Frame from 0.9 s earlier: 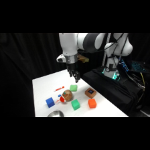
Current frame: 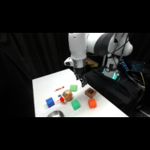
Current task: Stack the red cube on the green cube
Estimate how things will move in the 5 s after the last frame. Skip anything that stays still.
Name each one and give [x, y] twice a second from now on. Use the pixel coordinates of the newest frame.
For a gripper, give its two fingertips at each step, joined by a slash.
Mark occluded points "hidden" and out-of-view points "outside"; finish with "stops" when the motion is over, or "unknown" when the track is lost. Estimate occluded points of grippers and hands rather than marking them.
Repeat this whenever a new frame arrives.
red cube: [92, 103] [92, 103] [92, 103] [92, 103] [92, 103] [92, 103] [92, 103] [93, 104] [95, 103] [92, 98] [85, 96]
gripper: [78, 79]/[83, 86] [85, 85]/[91, 93] [90, 89]/[96, 98] [93, 95]/[98, 104] [93, 98]/[97, 107] [93, 99]/[97, 109] [91, 100]/[93, 109] [90, 102]/[92, 108] [92, 101]/[94, 107] [89, 97]/[91, 102] [83, 95]/[85, 101]

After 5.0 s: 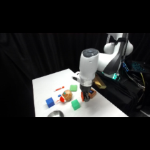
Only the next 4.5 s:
red cube: [85, 96] [81, 98] [78, 99] [76, 100] [75, 101] stops
gripper: [83, 95]/[85, 101] [78, 95]/[80, 100] [75, 98]/[76, 103] [72, 98]/[73, 104] [74, 99]/[75, 104] [74, 97]/[75, 106] [74, 96]/[77, 106] [75, 92]/[77, 102] [76, 85]/[78, 94] [77, 78]/[81, 87]

